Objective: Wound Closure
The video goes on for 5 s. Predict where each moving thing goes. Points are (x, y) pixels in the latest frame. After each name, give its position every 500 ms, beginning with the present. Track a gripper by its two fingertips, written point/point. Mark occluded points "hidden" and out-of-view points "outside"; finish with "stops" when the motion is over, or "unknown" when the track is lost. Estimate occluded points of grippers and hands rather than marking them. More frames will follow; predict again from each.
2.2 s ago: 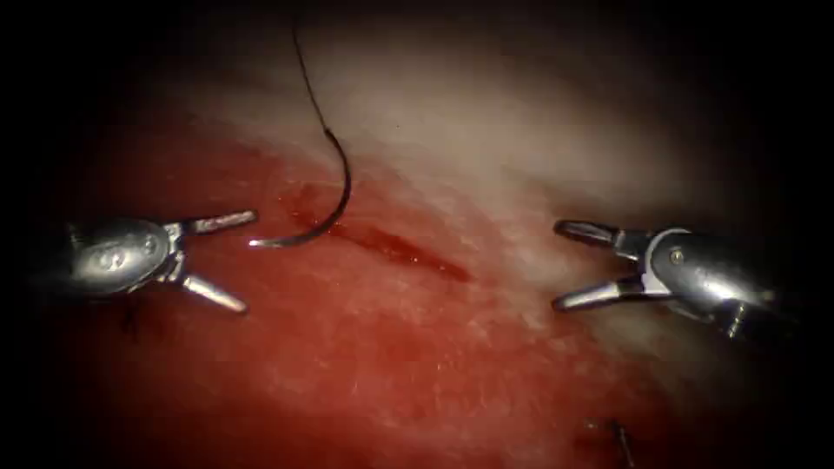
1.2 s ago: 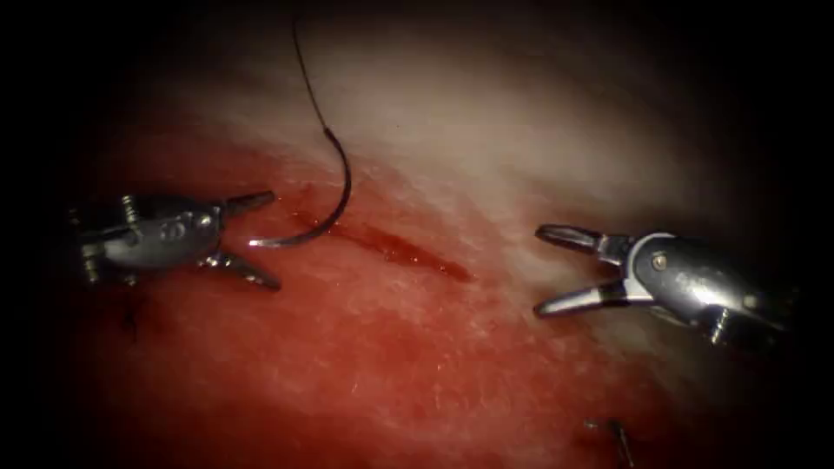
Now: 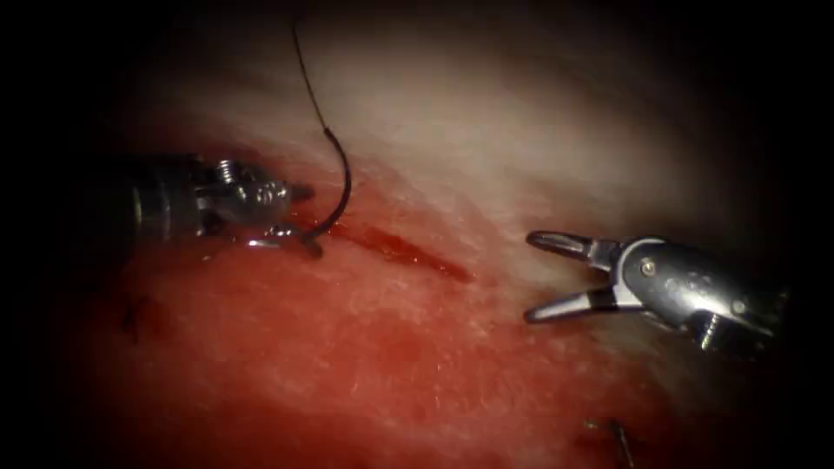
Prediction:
curved suture needle: (330, 208) (330, 210) (348, 214) (351, 214) (353, 217) (380, 232) (382, 239) (385, 246) (384, 259) (387, 269) (390, 273)
green suture thread: (306, 72) (306, 72) (358, 68) (373, 63) (383, 60) (432, 67) (439, 71) (451, 74) (455, 79) (479, 86) (504, 92)
left gripper: (313, 191)/(321, 253) (312, 209)/(319, 263) (313, 234)/(316, 253) (308, 242)/(309, 254) (306, 246)/(309, 262) (325, 258)/(327, 274) (321, 262)/(322, 280) (322, 260)/(323, 295) (322, 236)/(321, 342) (328, 214)/(324, 318) (340, 198)/(333, 300)
right gripper: (528, 238)/(525, 317) (526, 239)/(523, 318) (524, 240)/(522, 319) (498, 226)/(484, 283) (474, 207)/(445, 245) (471, 179)/(434, 233) (449, 160)/(413, 214) (426, 159)/(392, 202) (412, 174)/(403, 191) (409, 189)/(407, 213) (406, 200)/(408, 230)

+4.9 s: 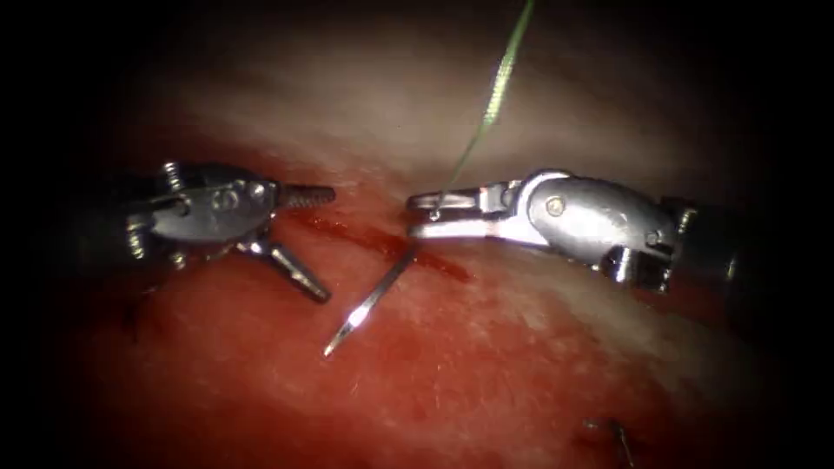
curved suture needle: (390, 278) (390, 253) (387, 249) (383, 253) (368, 255) (376, 266) (381, 262) (384, 267) (389, 274) (403, 263) (413, 228)
green suture thread: (499, 91) (523, 95) (538, 111) (529, 125) (442, 103) (366, 122) (276, 144) (279, 177) (299, 204) (351, 248) (413, 234)
left gripper: (334, 195)/(327, 298) (364, 210)/(358, 307) (377, 227)/(370, 305) (386, 275)/(383, 290) (378, 272)/(375, 284) (391, 283)/(390, 295) (405, 273)/(403, 284) (412, 271)/(409, 280) (411, 271)/(411, 290) (389, 225)/(401, 289) (330, 193)/(350, 292)
right gripper: (407, 202)/(409, 231) (401, 193)/(404, 225) (392, 203)/(395, 236) (392, 210)/(396, 241) (387, 189)/(385, 243) (392, 146)/(381, 237) (413, 134)/(384, 229) (413, 146)/(378, 241) (404, 161)/(377, 250) (406, 169)/(390, 225) (410, 150)/(401, 183)

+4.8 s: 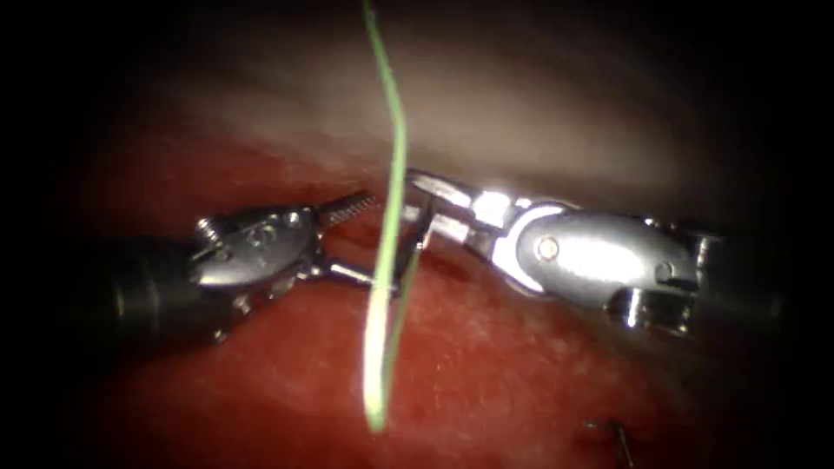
curved suture needle: (412, 257) (408, 190) (381, 153) (369, 151) (359, 151) (351, 151) (346, 152) (344, 154) (338, 159) (334, 165) (332, 178)
green suture thread: (383, 274) (433, 182) (382, 135) (331, 160) (292, 179) (275, 193) (269, 200) (265, 203) (257, 212) (252, 224) (244, 225)
left gripper: (375, 198)/(395, 288) (293, 198)/(309, 285) (327, 235)/(327, 246) (348, 253)/(348, 264) (352, 261)/(352, 272) (345, 264)/(345, 275) (340, 266)/(340, 277) (338, 267)/(338, 278) (335, 267)/(335, 278) (332, 265)/(331, 276) (327, 263)/(326, 274)
right gripper: (407, 175)/(397, 210) (407, 117)/(398, 146) (379, 82)/(370, 106) (359, 86)/(353, 110) (343, 90)/(338, 114) (334, 94)/(329, 116) (330, 97)/(324, 119) (327, 99)/(322, 122) (321, 108)/(315, 131) (316, 119)/(311, 141) (313, 130)/(308, 152)

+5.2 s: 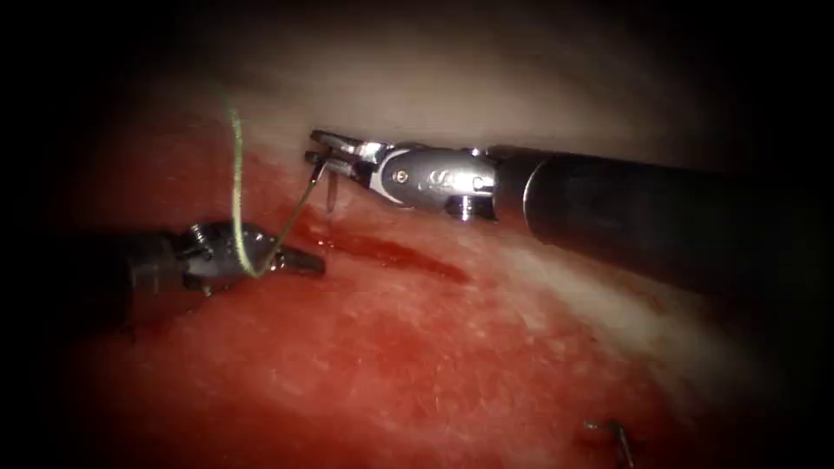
curved suture needle: (330, 185) (327, 205) (327, 212) (323, 218) (321, 222) (322, 223) (323, 224) (322, 225) (321, 228) (322, 232) (320, 239)
green suture thread: (238, 215) (231, 237) (233, 242) (221, 236) (215, 231) (218, 229) (221, 227) (218, 222) (207, 212) (217, 205) (217, 197)
right gripper: (310, 134)/(305, 156) (306, 152)/(301, 173) (308, 164)/(301, 186) (301, 170)/(294, 192) (298, 174)/(291, 196) (299, 176)/(294, 198) (300, 178)/(296, 200) (300, 182)/(296, 202) (298, 186)/(292, 206) (299, 192)/(294, 212) (300, 206)/(295, 224)

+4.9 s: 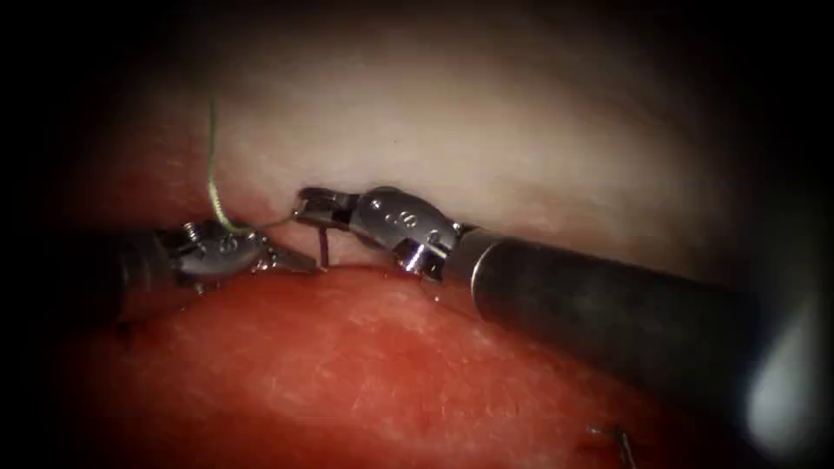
curved suture needle: (321, 232) (317, 266) (318, 258) (323, 238) (330, 214) (333, 194) (337, 182) (345, 177) (348, 172) (349, 170) (352, 168)
green suture thread: (215, 199) (227, 189) (221, 200) (238, 212) (252, 225) (256, 239) (263, 233) (315, 192) (329, 130) (333, 93) (346, 64)
right gripper: (298, 194)/(293, 214) (305, 253)/(300, 266) (307, 240)/(303, 256) (314, 211)/(312, 231) (320, 185)/(318, 206) (320, 161)/(318, 183) (323, 145)/(321, 167) (330, 135)/(326, 158) (340, 124)/(334, 145) (346, 118)/(339, 138) (350, 110)/(342, 130)

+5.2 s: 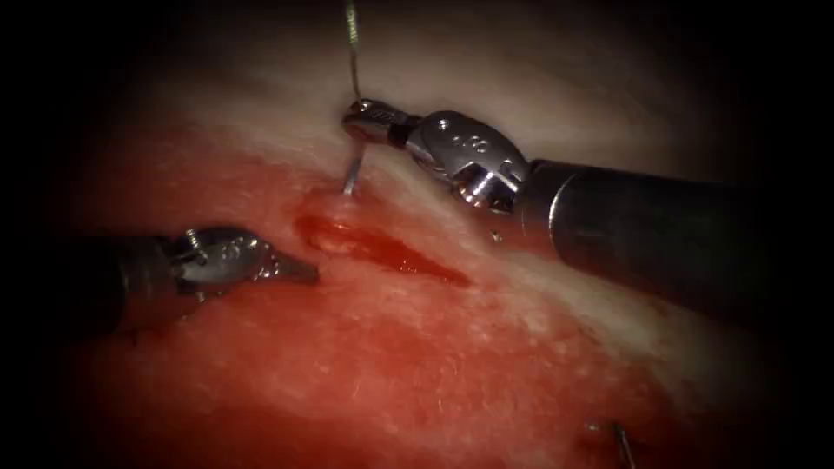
curved suture needle: (354, 167) (356, 165) (358, 162) (356, 167) (349, 183) (344, 198) (338, 209) (332, 219) (334, 217) stops
green suture thread: (353, 50) (367, 46) (375, 40) (376, 38) (367, 43) (346, 54) (304, 64) (262, 74) (276, 67) (310, 63) (340, 64)
right gripper: (352, 106)/(343, 125) (353, 102)/(344, 120) (356, 98)/(348, 116) (350, 109)/(344, 123) (337, 138)/(331, 149) (328, 155)/(324, 171) (318, 151)/(317, 184) (307, 148)/(309, 197) (308, 137)/(301, 172) (316, 134)/(307, 156) (326, 137)/(318, 152)

